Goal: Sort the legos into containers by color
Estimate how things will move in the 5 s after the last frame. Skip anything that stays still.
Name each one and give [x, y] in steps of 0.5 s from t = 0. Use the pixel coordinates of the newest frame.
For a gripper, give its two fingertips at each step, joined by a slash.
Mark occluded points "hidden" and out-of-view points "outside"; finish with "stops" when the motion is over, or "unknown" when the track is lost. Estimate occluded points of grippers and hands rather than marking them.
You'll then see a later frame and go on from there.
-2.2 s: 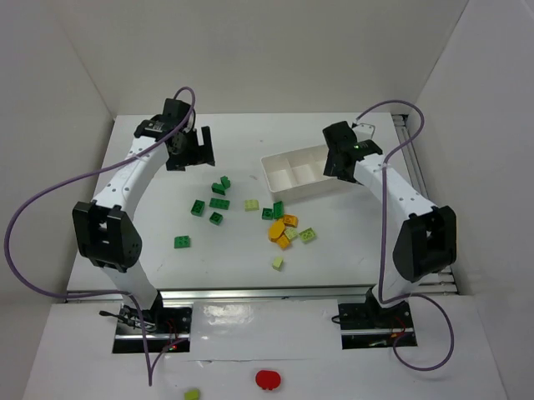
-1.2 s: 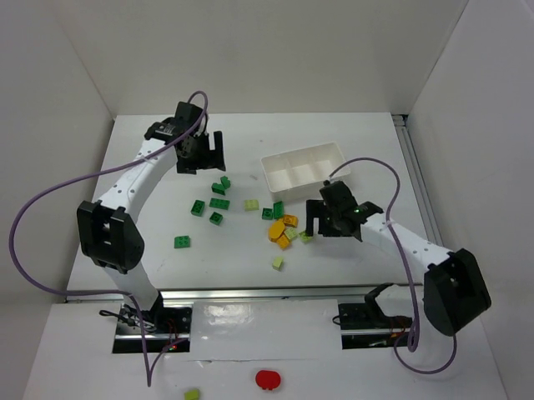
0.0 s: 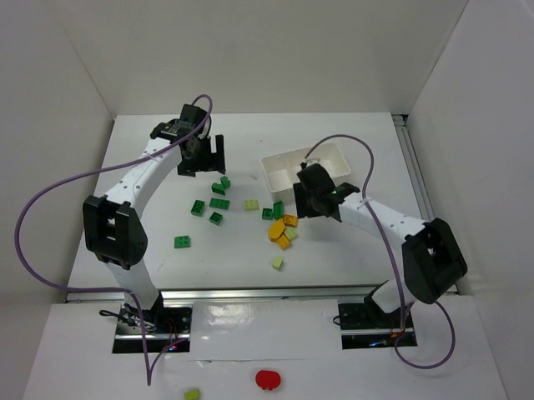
small lime brick: [278, 263] [278, 263] [278, 263] [278, 263] [278, 263] hidden hidden hidden [332, 175] stops
left gripper: [180, 174]/[224, 173] [195, 185]/[239, 191] [205, 192]/[248, 201] [201, 189]/[244, 197] [197, 187]/[240, 193] [196, 186]/[240, 193] [200, 189]/[244, 195] [204, 192]/[247, 199] [202, 192]/[245, 198] stops
right gripper: [300, 217]/[321, 214] [305, 173]/[335, 179] [310, 157]/[346, 169] [290, 215]/[322, 212] [271, 269]/[300, 253] [291, 216]/[315, 211] [311, 168]/[335, 174] [302, 178]/[334, 184] [280, 222]/[316, 215] [275, 247]/[300, 237] [275, 254]/[293, 245]

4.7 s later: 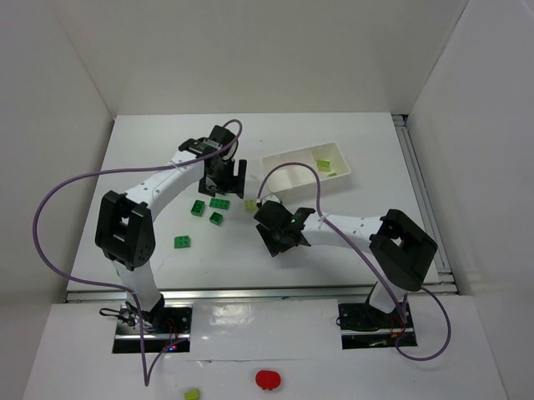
small orange brick: hidden hidden hidden [306, 166] [304, 173] stops
lime rectangular brick: [251, 205] [251, 205] [251, 205] [251, 205] [251, 205] [250, 205] [246, 206] [248, 198] [248, 193] stops
left gripper: [200, 192]/[243, 198] [200, 192]/[242, 198] [193, 187]/[236, 190] [205, 196]/[246, 203] [216, 193]/[254, 204] [225, 195]/[258, 203] [232, 201]/[255, 205] [252, 177]/[275, 180] [260, 164]/[285, 169] [221, 185]/[259, 194] [224, 189]/[261, 199]
right gripper: [274, 255]/[295, 244] [275, 254]/[292, 246] [291, 192]/[310, 192] [294, 164]/[319, 166] [303, 168]/[336, 174] [311, 172]/[349, 179] [315, 173]/[352, 180] [324, 174]/[361, 184] [330, 176]/[367, 188] [319, 183]/[357, 190] [315, 185]/[353, 191]

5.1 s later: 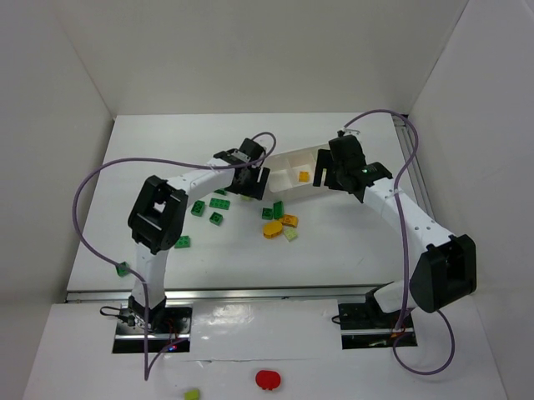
lime rectangular brick: [248, 193] [247, 191] hidden [314, 144] [325, 154] [332, 168] stops
pale lime square brick: [290, 234] [290, 234] [290, 234] [290, 234] [290, 234] [290, 234] hidden hidden hidden hidden [325, 173]
left gripper: [225, 189]/[261, 199] [232, 189]/[255, 196] [241, 169]/[262, 173] [293, 153]/[315, 155] [312, 162]/[334, 161] [298, 162]/[334, 162] [254, 174]/[293, 173] [207, 187]/[248, 185] [203, 197]/[247, 200] [225, 212]/[264, 227] [246, 222]/[278, 240]
right gripper: [315, 185]/[352, 191] [315, 186]/[352, 191] [323, 181]/[359, 190] [341, 174]/[374, 192] [344, 176]/[376, 196] [341, 180]/[374, 199] [315, 207]/[345, 212] [287, 236]/[314, 227] [297, 222]/[316, 219] [307, 181]/[335, 184] [318, 152]/[352, 160]

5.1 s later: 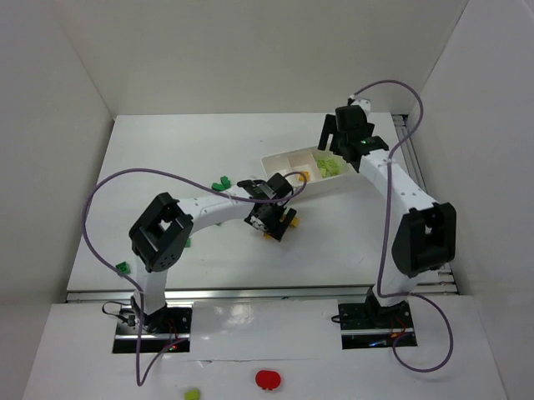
orange oval brick: [273, 229] [275, 223] [300, 168] [306, 173] [307, 173] [306, 171] [306, 171] hidden [306, 171] [306, 171] hidden
long orange brick: [290, 220] [290, 221] [290, 221] [290, 221] [290, 221] [290, 221] [289, 223] [289, 200] [303, 167] [301, 173] [301, 173]
left gripper: [250, 223]/[279, 240] [262, 213]/[284, 226] [285, 164]/[311, 171] [287, 164]/[317, 173] [249, 160]/[284, 164] [196, 154]/[238, 151] [194, 153]/[236, 151] [193, 153]/[235, 151] [192, 168]/[234, 167] [197, 175]/[234, 176] [210, 172]/[237, 172]
right gripper: [320, 149]/[355, 157] [351, 153]/[386, 168] [356, 159]/[391, 173] [349, 179]/[385, 192] [320, 204]/[351, 205] [283, 231]/[308, 216] [284, 226]/[300, 218] [284, 204]/[301, 198] [296, 162]/[316, 161] [291, 167]/[325, 165] [289, 191]/[324, 185]

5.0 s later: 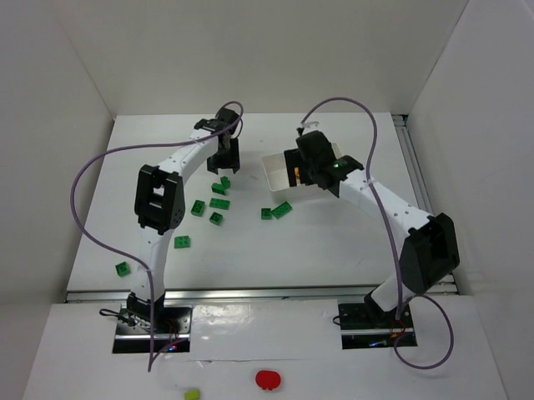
small green brick: [225, 182] [226, 182] [229, 182] [250, 179] [278, 177] hidden [282, 187] [282, 187] hidden [282, 187] [282, 187]
green square brick: [266, 214] [266, 214] [266, 214] [266, 214] [266, 214] hidden hidden hidden hidden [274, 174] [273, 176]
left gripper: [209, 171]/[237, 172] [215, 177]/[237, 178] [221, 179]/[235, 181] [236, 167]/[257, 169] [252, 151]/[285, 155] [227, 135]/[268, 135] [211, 138]/[252, 138] [208, 143]/[248, 142] [201, 166]/[239, 164] [196, 183]/[231, 180] [210, 186]/[230, 184]
right gripper: [291, 186]/[326, 181] [281, 212]/[317, 206] [287, 206]/[323, 206] [295, 205]/[332, 204] [286, 219]/[323, 216] [258, 233]/[288, 225] [250, 223]/[271, 219] [258, 210]/[277, 208] [268, 180]/[290, 180] [272, 174]/[303, 177] [290, 182]/[326, 186]

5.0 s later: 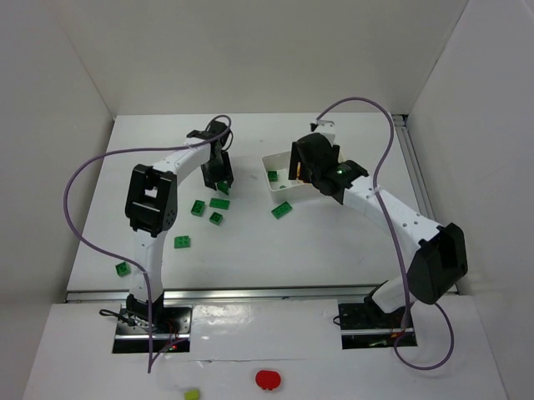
green sloped brick: [223, 188] [174, 189] [140, 195] [128, 198] hidden hidden hidden [128, 198] [128, 198] hidden hidden
green rectangular brick: [198, 208] [198, 208] [198, 208] [198, 208] [198, 207] [198, 205] [246, 155] [274, 169] [276, 182] hidden hidden
left gripper: [209, 187]/[230, 184] [207, 174]/[221, 176] [156, 173]/[182, 163] [151, 181]/[185, 169] [178, 206]/[212, 204] [189, 202]/[206, 203] [235, 152]/[252, 154] [257, 161]/[284, 165] [239, 153]/[280, 157] [208, 144]/[252, 144] [202, 150]/[246, 150]
right gripper: [290, 179]/[326, 183] [292, 212]/[328, 213] [290, 215]/[326, 214] [287, 217]/[324, 216] [287, 217]/[324, 216] [287, 217]/[324, 216] [293, 210]/[329, 213] [291, 218]/[327, 223] [279, 219]/[314, 226] [271, 219]/[299, 225] [267, 213]/[289, 220]

